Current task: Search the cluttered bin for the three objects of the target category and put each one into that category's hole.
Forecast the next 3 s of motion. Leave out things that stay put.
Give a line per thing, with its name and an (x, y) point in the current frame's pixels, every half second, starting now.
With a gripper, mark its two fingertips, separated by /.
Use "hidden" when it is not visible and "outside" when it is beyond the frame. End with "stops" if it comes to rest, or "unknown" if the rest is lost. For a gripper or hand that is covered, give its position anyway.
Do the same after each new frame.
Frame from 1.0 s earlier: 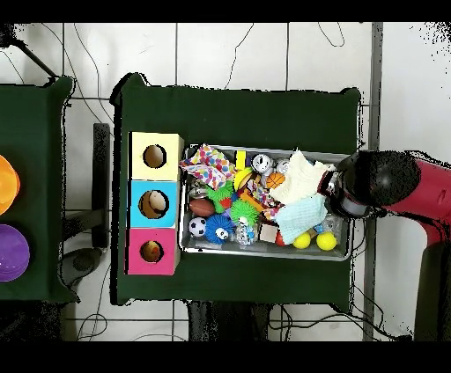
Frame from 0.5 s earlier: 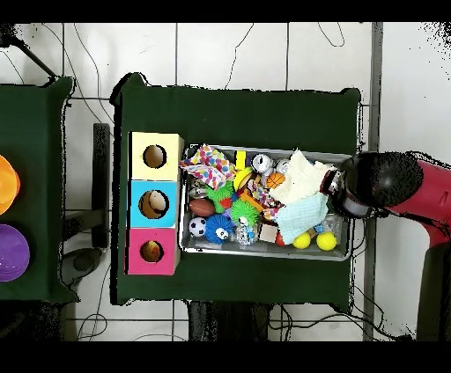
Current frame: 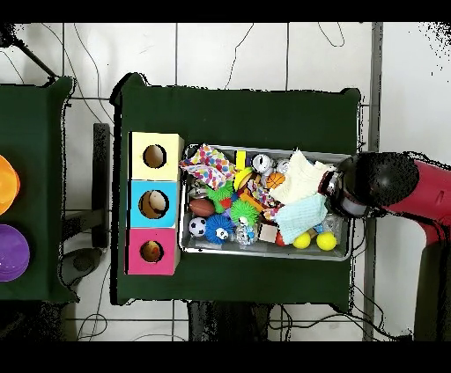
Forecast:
gripper: (330, 191)/(346, 197) (317, 188)/(332, 194) (302, 185)/(316, 189) (286, 183)/(301, 187) (282, 187)/(296, 190) (269, 188)/(283, 191) (257, 188)/(271, 192)

